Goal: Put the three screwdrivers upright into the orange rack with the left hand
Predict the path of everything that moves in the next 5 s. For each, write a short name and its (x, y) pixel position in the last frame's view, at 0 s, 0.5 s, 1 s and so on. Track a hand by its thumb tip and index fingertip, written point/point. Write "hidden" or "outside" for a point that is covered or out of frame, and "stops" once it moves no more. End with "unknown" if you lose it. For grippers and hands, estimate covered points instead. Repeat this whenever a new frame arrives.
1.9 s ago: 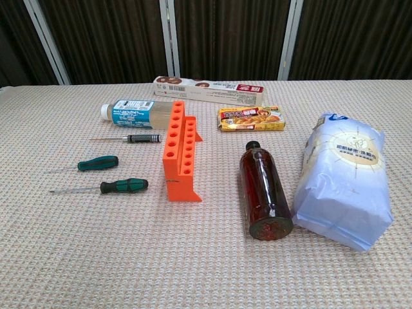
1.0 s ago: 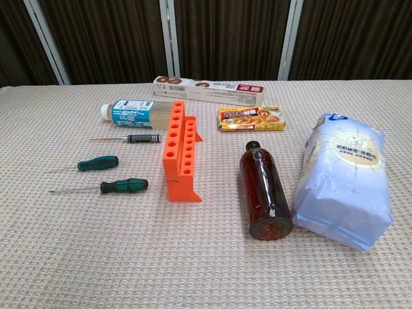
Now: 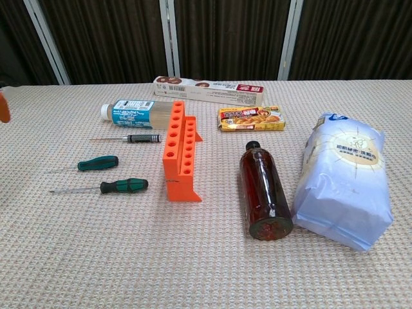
large green and black screwdriver: (109, 187) (109, 187) (109, 187) (109, 187) (109, 187) (109, 188) (109, 183) (117, 148) (130, 100) (146, 76) (155, 73)
robot hand with orange fingertips: (0, 145)/(6, 121) (62, 163)/(74, 141) (107, 176)/(117, 162) (117, 185)/(127, 172) (129, 190)/(140, 175) (131, 195)/(139, 180) (130, 189)/(138, 176) (127, 146)/(134, 130) (130, 85)/(137, 68) (141, 52)/(143, 32) (150, 47)/(149, 26)

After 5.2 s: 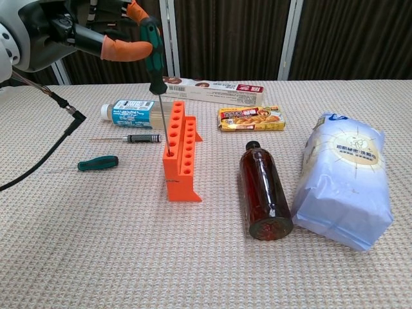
large green and black screwdriver: (156, 73) (158, 94) (161, 123) (162, 136) (165, 142) (168, 143) stops
robot hand with orange fingertips: (151, 48)/(151, 26) (153, 70)/(154, 49) (155, 104)/(157, 85) (156, 121)/(161, 104) (153, 122)/(160, 91) (128, 116)/(137, 74) (79, 121)/(88, 104) (77, 151)/(88, 133) (88, 166)/(99, 147) (102, 169)/(110, 154) (107, 171)/(114, 160)

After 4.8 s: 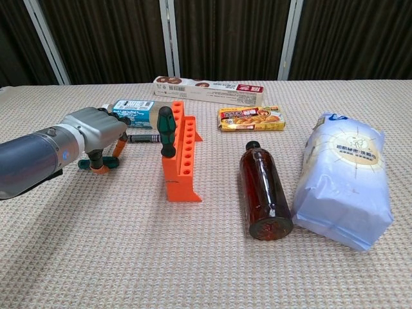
small teal screwdriver: (91, 164) (91, 170) (104, 141) (122, 74) (159, 63) (166, 71) (162, 79) (164, 99) (169, 117) (169, 120) (173, 118)
robot hand with orange fingertips: (107, 169)/(115, 158) (107, 174)/(114, 164) (115, 136)/(118, 124) (122, 57)/(121, 44) (157, 42)/(153, 29) (164, 51)/(160, 38) (161, 60)/(158, 47) (162, 81)/(160, 67) (169, 101)/(167, 87) (169, 105)/(167, 91) (165, 101)/(170, 67)

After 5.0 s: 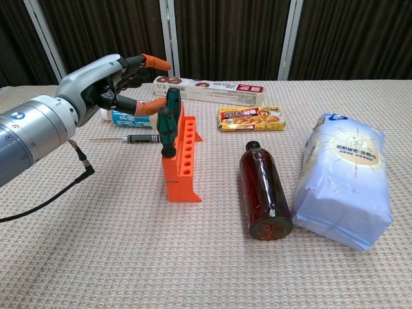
robot hand with orange fingertips: (165, 101)/(170, 67) (120, 86)/(130, 73) (107, 113)/(117, 102) (127, 138)/(139, 124) (141, 145)/(152, 130) (138, 142)/(144, 132) (130, 140)/(138, 126) (144, 147)/(151, 134) (145, 151)/(153, 137) (144, 156)/(149, 144) (142, 158)/(146, 149)

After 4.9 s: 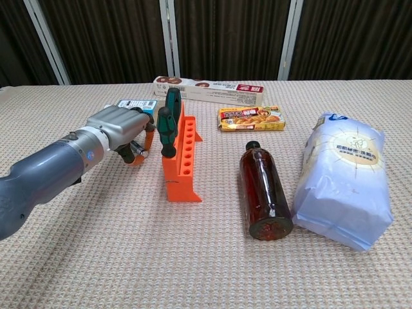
black and silver precision screwdriver: (131, 144) (130, 145) (128, 147) (125, 155) (126, 156) (126, 157) (125, 157) (124, 157) (123, 146) (121, 91) (146, 52)
robot hand with orange fingertips: (142, 158)/(146, 149) (139, 158)/(144, 150) (139, 158)/(142, 149) (138, 165)/(140, 155) (139, 162)/(146, 150) (140, 166)/(146, 155) (140, 167)/(144, 157) (140, 165)/(142, 156) (140, 150)/(142, 142) (128, 81)/(128, 70) (141, 29)/(137, 19)

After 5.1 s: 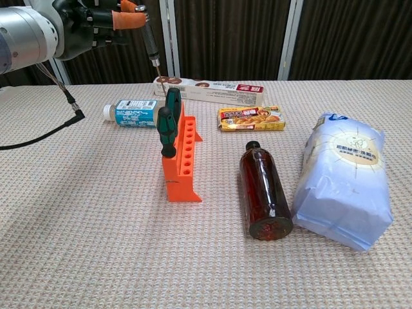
small teal screwdriver: (173, 118) (173, 118) (173, 118) (173, 118) (173, 118) (171, 118) (167, 118) stops
black and silver precision screwdriver: (152, 44) (160, 48) (162, 59) (166, 79) (171, 88) (172, 96) (172, 96) (172, 96) (173, 97) stops
robot hand with orange fingertips: (145, 19)/(139, 10) (154, 22)/(147, 14) (157, 33)/(151, 26) (162, 57)/(156, 50) (169, 67)/(163, 60) (171, 75)/(165, 68) (171, 76)/(165, 68) (172, 77)/(166, 69) (173, 78)/(167, 70) (174, 81)/(168, 73) (173, 82)/(168, 72)

